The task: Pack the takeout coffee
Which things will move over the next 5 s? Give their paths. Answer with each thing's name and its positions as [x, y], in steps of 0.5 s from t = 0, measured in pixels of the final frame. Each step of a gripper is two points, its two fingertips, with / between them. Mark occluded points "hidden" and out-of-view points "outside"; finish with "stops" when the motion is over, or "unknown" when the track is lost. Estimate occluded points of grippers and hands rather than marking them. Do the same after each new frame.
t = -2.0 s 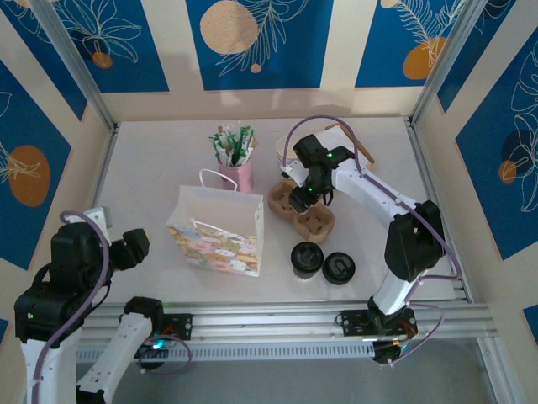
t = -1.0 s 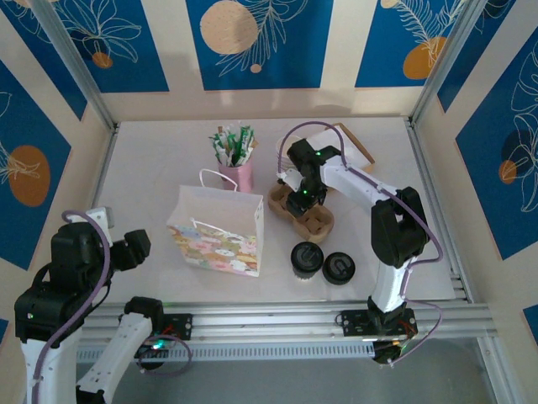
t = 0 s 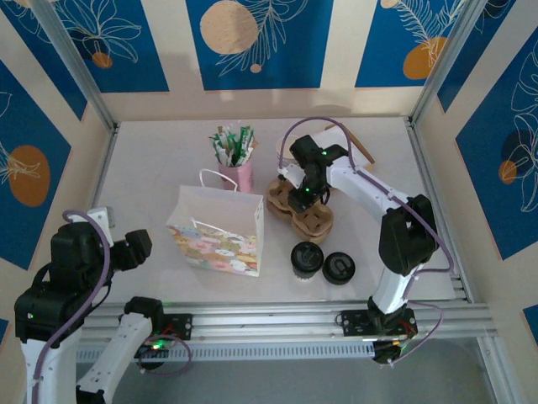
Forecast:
brown pulp cup carrier: [300, 208] [303, 195] [303, 178] [283, 168] [251, 151] [220, 162] [216, 172] [212, 181] [212, 190] [216, 196] [220, 201]
robot's left gripper: [116, 240]/[144, 233] [110, 232]/[139, 225] [141, 207]/[164, 204] [155, 203]/[175, 201] [159, 211]/[177, 209] [160, 211]/[177, 209] [160, 211]/[178, 210] [158, 212]/[177, 211] [158, 212]/[178, 211] [157, 211]/[177, 209] [151, 209]/[171, 206]
robot's right gripper: [296, 208]/[304, 200] [299, 197]/[308, 189] [300, 182]/[310, 174] [282, 174]/[291, 164] [252, 161]/[262, 149] [224, 175]/[231, 162] [212, 182]/[219, 169] [210, 190]/[216, 178] [212, 200]/[218, 189] [218, 205]/[223, 194] [225, 210]/[230, 198]

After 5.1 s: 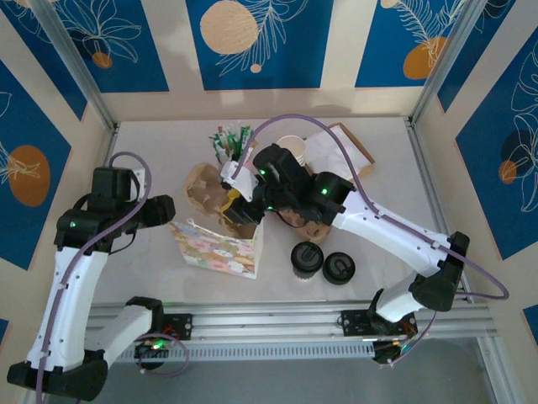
brown pulp cup carrier: [220, 202] [219, 209] [220, 213] [222, 217] [225, 221] [227, 224] [227, 227] hidden hidden hidden hidden
patterned paper bag: [219, 230] [219, 229] [221, 228] [223, 227] [225, 227] [227, 227] stops
robot's right gripper: [224, 210]/[229, 199] [224, 216]/[228, 205] [225, 219]/[229, 207] [225, 224]/[228, 212] [229, 226]/[231, 214] [231, 228]/[233, 217] [232, 230]/[233, 219] [234, 234]/[235, 223] [235, 235]/[236, 225] stops

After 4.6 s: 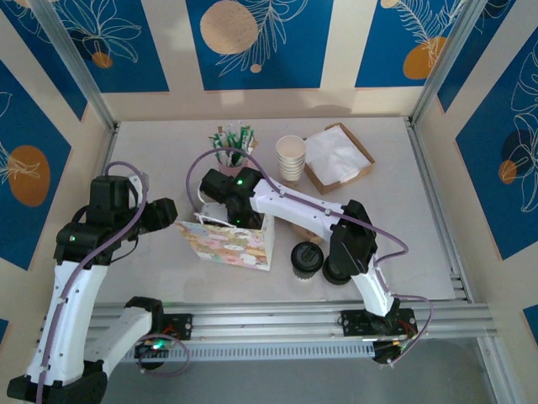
brown pulp cup carrier: hidden hidden hidden hidden [231, 230] hidden [238, 216] [238, 216] [238, 216] hidden hidden
patterned paper bag: [230, 225] [229, 224] [228, 222] [227, 221] [227, 220] [239, 210] [238, 208] [238, 207] [238, 206] [242, 201] [244, 199]
robot's left gripper: [154, 213]/[172, 208] [154, 213]/[172, 208] [152, 212]/[172, 207] [147, 210]/[170, 204] [145, 213]/[167, 208] [147, 218]/[168, 212] [149, 219]/[170, 213] [166, 213]/[180, 205] [189, 201]/[201, 191] [206, 202]/[219, 194] [200, 201]/[214, 193]
robot's right gripper: [236, 238]/[238, 226] [234, 237]/[237, 222] [226, 228]/[231, 209] [213, 210]/[221, 189] [208, 195]/[219, 181] [201, 178]/[213, 169] [199, 172]/[212, 164] [219, 159]/[238, 144] [236, 163]/[254, 148] [250, 144]/[253, 143] [257, 155]/[258, 155]

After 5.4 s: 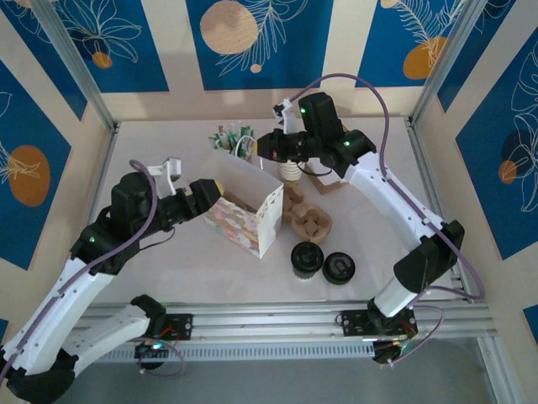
robot's left gripper: [208, 196]/[222, 187] [209, 195]/[216, 191] [197, 205]/[197, 205] [198, 209]/[198, 209] [201, 212]/[201, 212] [199, 213]/[204, 211] [192, 206]/[210, 200] [194, 202]/[209, 196] [196, 201]/[202, 199] [201, 212]/[204, 211] [202, 212]/[204, 211]
robot's right gripper: [254, 150]/[254, 150] [250, 155]/[251, 155] [268, 153]/[268, 153] [269, 169]/[270, 170] [263, 180]/[269, 182] [261, 162]/[281, 166] [263, 165]/[287, 165] [297, 180]/[319, 180] [311, 224]/[338, 227] [308, 240]/[334, 254] [303, 246]/[328, 263]

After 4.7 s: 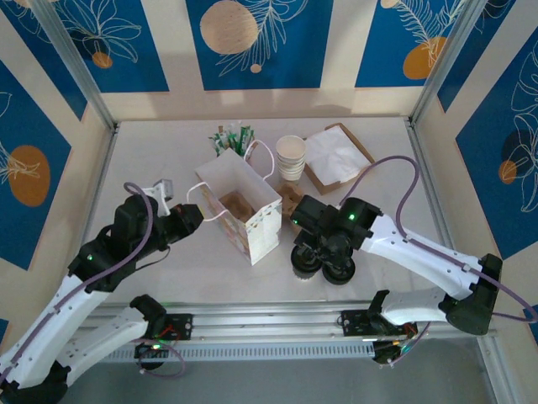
coffee cup with black lid: [307, 261] [306, 261] [306, 261] [306, 260] [307, 259] [306, 256] [304, 248] [296, 236] [272, 210] [258, 191] [257, 185]
robot's left gripper: [201, 211]/[203, 210] [202, 212]/[204, 211] [202, 212]/[204, 211] [202, 212]/[204, 211] [202, 213]/[204, 211] [201, 213]/[205, 211] [201, 213]/[205, 211] [201, 213]/[205, 211] [203, 213]/[206, 211] [209, 214]/[212, 212] [226, 224]/[228, 223]
robot's right gripper: [306, 244]/[331, 260] [298, 246]/[324, 263] [297, 248]/[321, 263] [299, 249]/[321, 263] [300, 250]/[320, 262] [299, 251]/[320, 257] [301, 250]/[322, 247] [298, 240]/[317, 232] [282, 216]/[299, 205] [262, 183]/[282, 174] [258, 188]/[276, 178]

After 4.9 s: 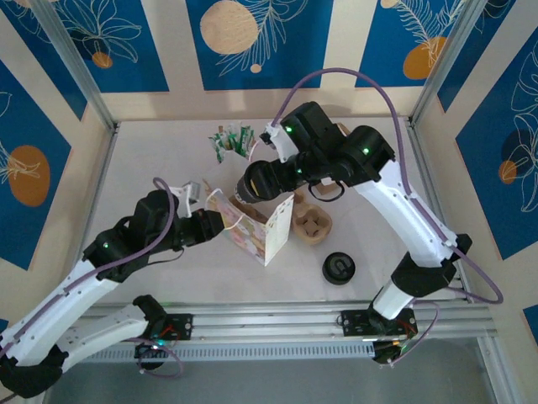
coffee cup with black lid: [256, 183] [257, 192] [258, 200] [260, 203] [256, 206] [255, 208] [254, 210] [254, 214] hidden hidden hidden
robot's left gripper: [223, 221]/[226, 220] [224, 226]/[226, 225] [218, 224]/[231, 221] [195, 210]/[217, 208] [170, 185]/[193, 184] [165, 174]/[176, 166] [179, 190]/[190, 181] [180, 189]/[193, 181] [173, 186]/[192, 178] [177, 186]/[196, 180] [179, 189]/[197, 184]
robot's right gripper: [259, 185]/[277, 175] [255, 198]/[270, 186] [254, 206]/[269, 192] [257, 208]/[271, 193] [254, 211]/[268, 196] [253, 213]/[267, 197] [252, 216]/[266, 201] [252, 220]/[266, 206] [255, 226]/[269, 212] [257, 227]/[270, 213] [258, 230]/[272, 216]

